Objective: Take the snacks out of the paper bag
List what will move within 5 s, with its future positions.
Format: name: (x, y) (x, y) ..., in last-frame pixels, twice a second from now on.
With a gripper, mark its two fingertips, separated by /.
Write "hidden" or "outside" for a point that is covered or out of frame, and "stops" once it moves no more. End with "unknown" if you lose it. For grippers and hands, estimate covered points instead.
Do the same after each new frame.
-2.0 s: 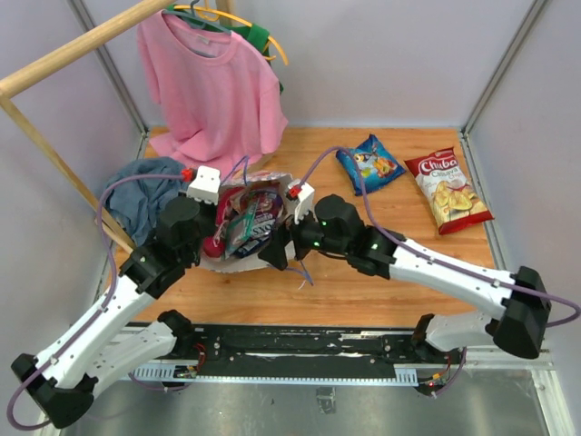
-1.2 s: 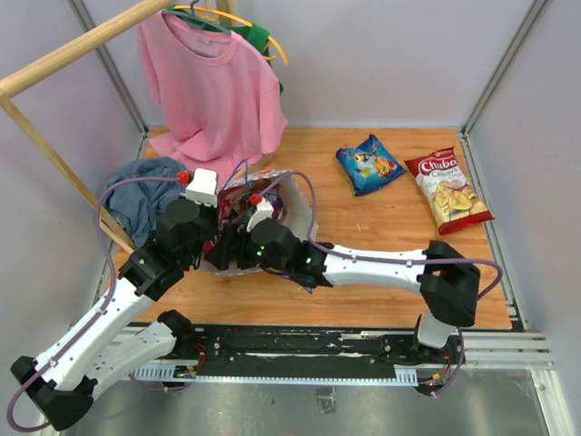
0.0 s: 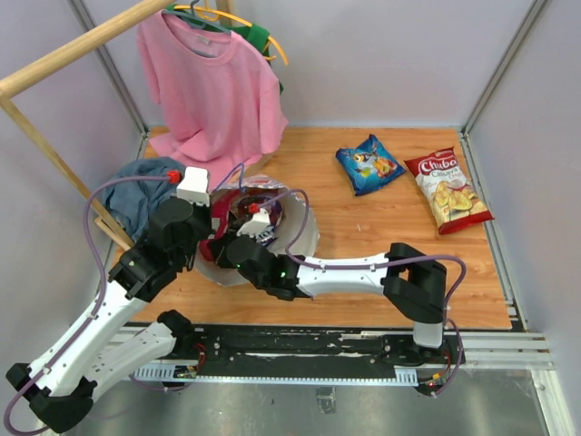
paper bag: (258, 230) (252, 213) (247, 211) stops
pink REAL chips bag: (222, 227) (227, 223) (255, 209) (332, 183) (418, 190) (405, 216) (373, 220) (339, 219) (373, 225) (391, 246) (387, 237)
robot's left gripper: (208, 201)/(208, 201) (209, 203)/(209, 203) (209, 203)/(209, 203) (208, 205)/(208, 205) (209, 207)/(209, 207) (212, 208)/(212, 208) (212, 208)/(212, 208) (212, 208)/(212, 208) stops
robot's right gripper: (210, 243)/(210, 243) (216, 237)/(216, 237) (239, 203)/(239, 203) (323, 127)/(323, 127) (408, 186)/(409, 186) (397, 209)/(397, 209) (355, 201)/(355, 201) (329, 195)/(329, 195) (381, 201)/(381, 201) (386, 218)/(387, 218) (356, 214)/(359, 214)

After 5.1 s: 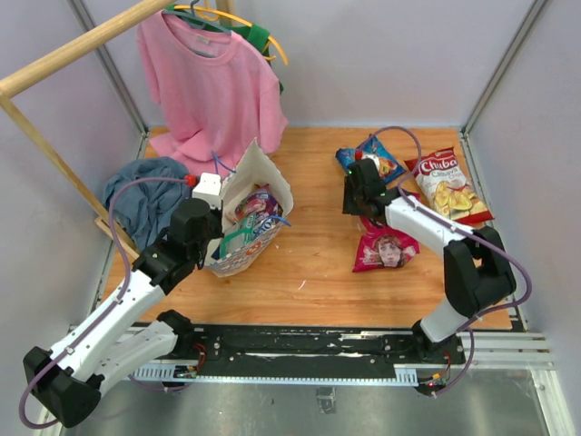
pink REAL chips bag: (386, 234) (382, 231) (383, 229) (375, 226) (370, 224) (371, 226) (383, 231) (383, 231) (383, 228) (384, 221) (384, 215)
robot's left gripper: (217, 210)/(217, 210) (219, 210)/(219, 210) (220, 210)/(220, 210) (220, 211)/(220, 211) (221, 211)/(221, 211) (222, 211)/(222, 211) (224, 211)/(224, 211) (224, 211)/(224, 211) (224, 211)/(224, 211) (224, 211)/(224, 211) (216, 210)/(232, 213)
robot's right gripper: (346, 206)/(359, 206) (357, 217)/(388, 219) (389, 237)/(399, 244) (378, 199)/(383, 201) (360, 219)/(360, 219) (370, 215)/(370, 215) (393, 197)/(393, 197) (388, 235)/(409, 243) (399, 255)/(410, 264) (394, 247)/(395, 247) (388, 223)/(400, 231)

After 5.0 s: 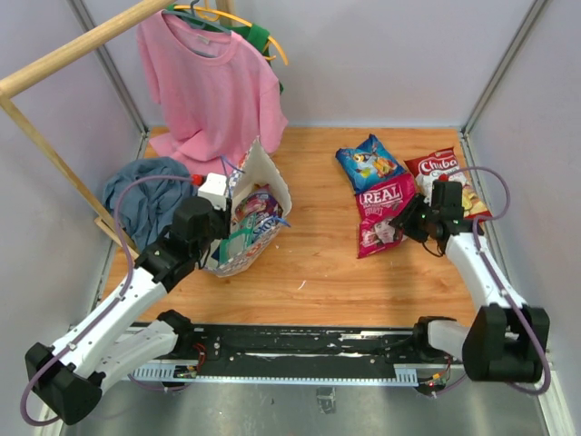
paper bag: (248, 209) (242, 210) (240, 210) (238, 209) (237, 208) (234, 205) stops
pink REAL chips bag: (384, 214) (384, 218) (385, 218) (386, 218) (383, 216) (378, 213) (378, 213) (376, 214) stops
robot's left gripper: (218, 210)/(231, 213) (218, 176)/(252, 190) (339, 236)/(359, 268) (365, 245)/(383, 273) (377, 231)/(390, 250) (362, 230)/(366, 235) stops
robot's right gripper: (391, 223)/(400, 229) (391, 218)/(412, 229) (414, 221)/(433, 237) (414, 221)/(431, 237) (410, 224)/(427, 239) (402, 230)/(415, 245) (382, 244)/(386, 249) (387, 225)/(391, 230) (380, 225)/(385, 230) (376, 219)/(383, 226) (375, 221)/(380, 225)

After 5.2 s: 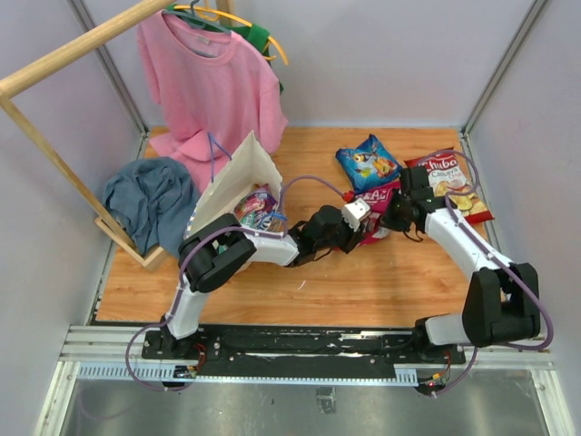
robot's right gripper: (381, 223)/(382, 224) (403, 225)/(405, 226) (379, 237)/(385, 239) (375, 225)/(380, 227) (374, 223)/(380, 226) (372, 226)/(380, 228) (376, 226)/(377, 226) (393, 228)/(393, 229) (378, 237)/(398, 242) (380, 225)/(383, 226) (390, 237)/(390, 237)

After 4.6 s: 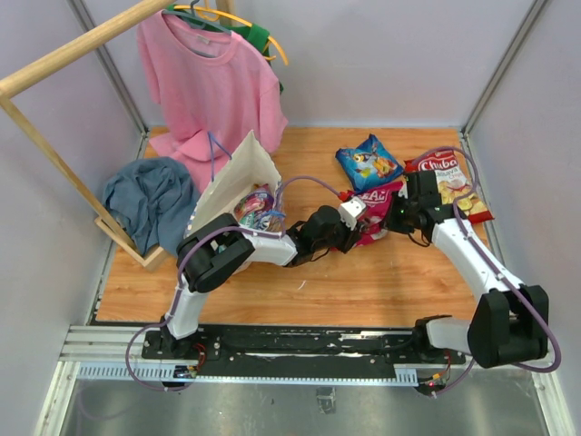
pink REAL chips bag: (369, 213) (374, 215) (364, 220) (360, 223) (361, 225) (367, 227) stops
robot's left gripper: (355, 232)/(360, 237) (358, 235)/(362, 239) (339, 233)/(358, 254) (314, 170)/(336, 198) (255, 179)/(282, 187) (227, 187)/(257, 190) (231, 211)/(260, 212) (217, 166)/(250, 168) (173, 198)/(208, 193) (193, 200)/(214, 198) (203, 199)/(211, 199)
robot's right gripper: (381, 225)/(382, 225) (394, 240)/(394, 240) (391, 241)/(408, 247) (350, 219)/(350, 219) (379, 248)/(379, 249) (387, 225)/(389, 226) (399, 203)/(415, 209) (388, 203)/(405, 207) (290, 191)/(317, 175) (265, 170)/(298, 147) (263, 161)/(293, 137)

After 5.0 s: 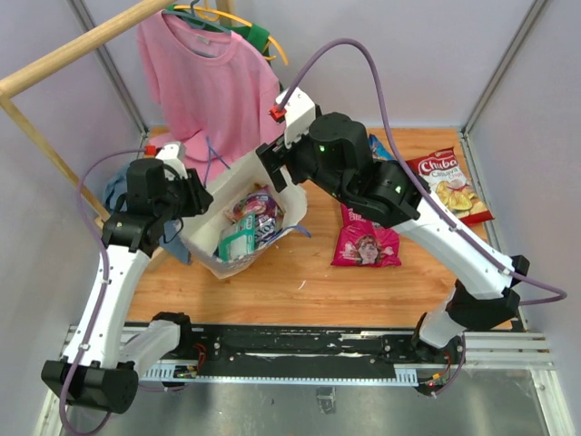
paper bag: (241, 213) (235, 208) (239, 209) (242, 213) (257, 219) (269, 214) (276, 210) (278, 210) (278, 209) (271, 205) (255, 199)
teal snack packet: (237, 239) (235, 235) (237, 239) (239, 242) (251, 239) (266, 235) (273, 235) (275, 237) (279, 232) (288, 204) (362, 171)
robot's left gripper: (201, 198)/(212, 197) (192, 193)/(201, 192) (201, 193)/(201, 193) (219, 203)/(219, 203) (233, 212)/(233, 212) (254, 189)/(254, 189) (252, 180)/(252, 180) (255, 187)/(255, 187) (248, 184)/(248, 184) (235, 187)/(235, 187) (205, 190)/(205, 190)
robot's right gripper: (264, 162)/(294, 138) (266, 168)/(295, 145) (257, 172)/(283, 149) (249, 217)/(270, 197) (282, 258)/(302, 241) (271, 243)/(294, 224) (259, 237)/(283, 225) (262, 223)/(291, 218) (266, 231)/(267, 231) (293, 197)/(294, 196) (366, 167)/(367, 166)

